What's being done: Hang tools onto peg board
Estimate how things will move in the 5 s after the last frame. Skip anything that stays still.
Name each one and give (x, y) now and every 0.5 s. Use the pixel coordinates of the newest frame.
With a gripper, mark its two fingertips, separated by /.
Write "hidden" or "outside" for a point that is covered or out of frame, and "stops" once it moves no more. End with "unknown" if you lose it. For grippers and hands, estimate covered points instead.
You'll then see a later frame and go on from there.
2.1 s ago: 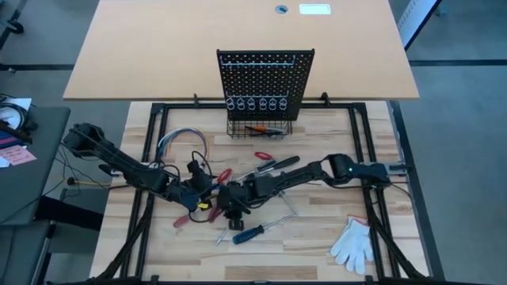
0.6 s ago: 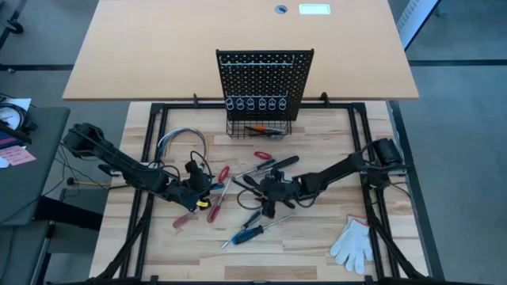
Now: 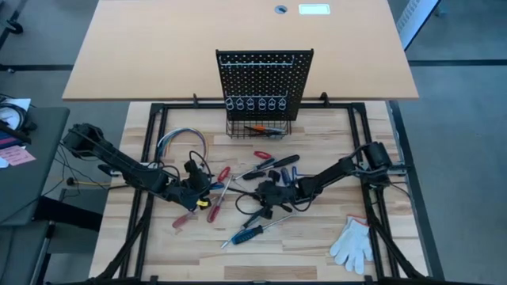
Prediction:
slim dark red tool: (242, 192) (247, 177) (253, 163) (258, 148) (258, 131) stops
robot's right gripper: (256, 196)/(257, 189) (259, 191)/(260, 189) (270, 185)/(270, 185) (275, 152)/(275, 151) (274, 127)/(275, 125) (274, 128)/(277, 119) (267, 162)/(269, 155) (273, 201)/(273, 193) (278, 192)/(279, 185) (285, 185)/(288, 179) (284, 184)/(288, 177)

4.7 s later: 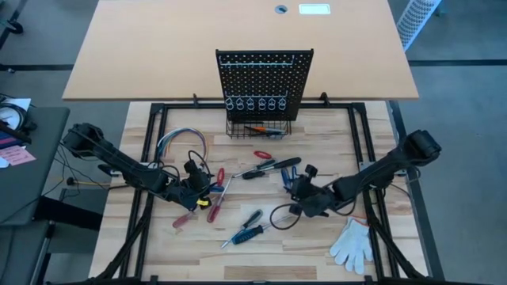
long blue-handled screwdriver: (288, 188) (288, 188) (288, 188) (289, 188) (284, 181) (263, 162) (247, 132) (236, 86) (225, 67) (226, 62) (227, 60)
robot's right gripper: (284, 187)/(287, 180) (289, 183)/(295, 174) (292, 189)/(297, 179) (289, 203)/(293, 194) (298, 203)/(300, 198) (288, 196)/(289, 195) (249, 139)/(250, 139) (233, 95)/(234, 94) (221, 78)/(221, 78) (225, 76)/(226, 75) (229, 72)/(229, 72)

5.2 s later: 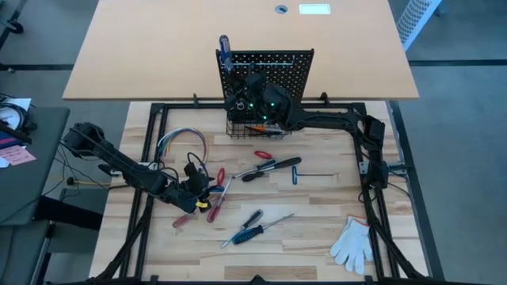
robot's right gripper: (228, 74)/(230, 73) (227, 79)/(232, 76) (226, 91)/(235, 83) (227, 108)/(231, 97) (244, 83)/(249, 77) (242, 85)/(244, 82) (242, 83)/(242, 82) (239, 80)/(240, 79) (227, 89)/(228, 88) (226, 102)/(228, 100) (225, 108)/(230, 102)

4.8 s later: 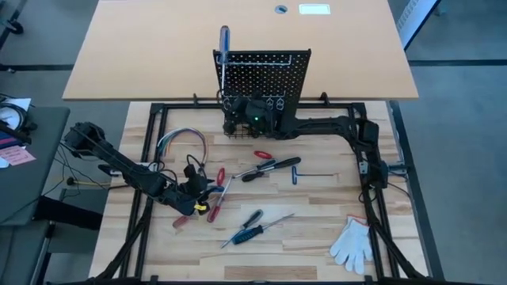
robot's left gripper: (215, 181)/(217, 188) (215, 182)/(217, 188) (215, 182)/(217, 188) (215, 182)/(218, 188) (215, 182)/(218, 188) (215, 182)/(217, 188) (215, 183)/(217, 189) (216, 180)/(218, 187) (216, 183)/(218, 189) (189, 215)/(190, 222) (174, 221)/(176, 229)
robot's right gripper: (226, 105)/(230, 102) (221, 115)/(227, 106) (222, 125)/(225, 116) (228, 91)/(228, 91) (230, 93)/(230, 93) (237, 140)/(237, 140) (267, 200)/(267, 199) (259, 196)/(259, 194) (254, 201)/(254, 187) (256, 207)/(256, 193) (256, 207)/(255, 192)

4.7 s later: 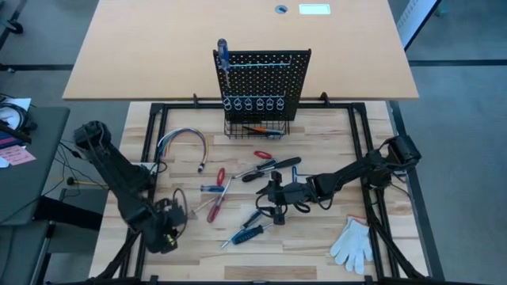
translucent red-handled screwdriver: (190, 215) (183, 211) (176, 207) (193, 204) (206, 202) (210, 202) (221, 193) (234, 181) (245, 171) stops
red T-handle hex key: (219, 177) (222, 172) (224, 166) stops
robot's left gripper: (178, 226)/(178, 232) (174, 216)/(178, 225) (173, 208)/(174, 212) (179, 209)/(180, 213) (192, 205)/(194, 208) (196, 204)/(197, 207) (192, 188)/(196, 199) (220, 185)/(224, 196) (239, 167)/(240, 179) (248, 165)/(247, 179) (254, 167)/(254, 181)
robot's right gripper: (256, 208)/(256, 194) (255, 205)/(255, 191) (255, 208)/(255, 193) (245, 208)/(243, 194) (229, 202)/(229, 192) (229, 198)/(229, 197) (243, 179)/(243, 179) (251, 182)/(251, 181) (251, 178)/(251, 178) (248, 172)/(248, 172) (248, 173)/(248, 173)

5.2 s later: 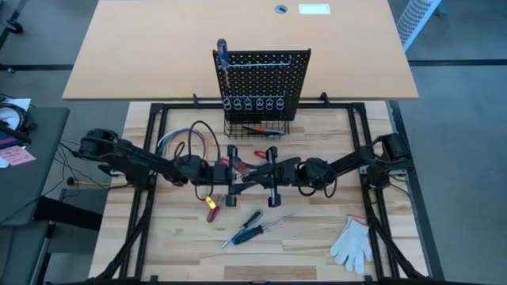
translucent red-handled screwdriver: (242, 169) (239, 175) (245, 173) (258, 174) (269, 173) (275, 169) (266, 147) (256, 125) (242, 78) (236, 59) (237, 61)
robot's left gripper: (260, 168)/(260, 181) (254, 177)/(254, 180) (245, 163)/(245, 163) (259, 168)/(259, 168) (261, 169)/(261, 172) (265, 169)/(265, 175) (265, 171)/(266, 172) (257, 147)/(257, 148) (243, 87)/(243, 87) (234, 75)/(234, 75) (239, 77)/(239, 77)
robot's right gripper: (248, 176)/(248, 175) (248, 180)/(248, 179) (252, 176)/(253, 164) (255, 185)/(256, 169) (264, 172)/(265, 166) (271, 170)/(272, 163) (271, 170)/(272, 164) (291, 174)/(295, 155) (292, 170)/(298, 150) stops

